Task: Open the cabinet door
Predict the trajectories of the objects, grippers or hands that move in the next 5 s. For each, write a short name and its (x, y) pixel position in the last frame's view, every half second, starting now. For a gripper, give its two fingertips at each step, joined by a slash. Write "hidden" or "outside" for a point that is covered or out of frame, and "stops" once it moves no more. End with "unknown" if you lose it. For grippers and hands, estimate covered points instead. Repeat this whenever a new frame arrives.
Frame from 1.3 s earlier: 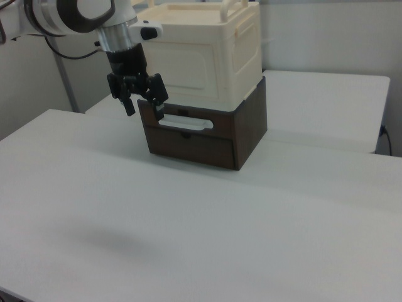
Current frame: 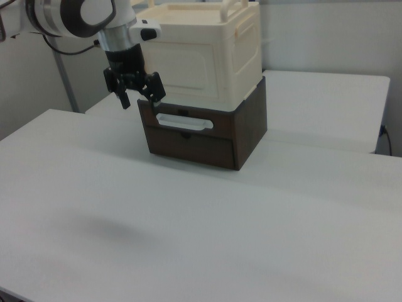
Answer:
cream cabinet door with copper handle: (176, 70) (176, 70) (176, 70) (176, 70) (176, 70) (175, 71) (174, 71) (172, 73) (169, 76) (168, 79) (170, 82)
gripper: (156, 113)/(129, 108) (148, 90)/(122, 86) (148, 74)/(126, 72) (153, 68)/(133, 67) (151, 62)/(135, 61) (148, 65)/(138, 65) (143, 71)/(139, 70) (136, 84)/(130, 83) (128, 79)/(107, 77) (130, 42)/(107, 39) (139, 49)/(116, 46)

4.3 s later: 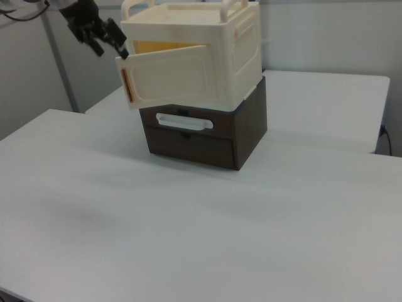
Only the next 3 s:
cream cabinet door with copper handle: (168, 77) (169, 81) (171, 84) (172, 87) (194, 91) (210, 95) (205, 95)
gripper: (126, 56)/(104, 53) (137, 44)/(114, 42) (138, 51)/(115, 47) (146, 75)/(121, 76) (146, 86)/(119, 86) (153, 106)/(126, 104) (148, 116)/(121, 113)

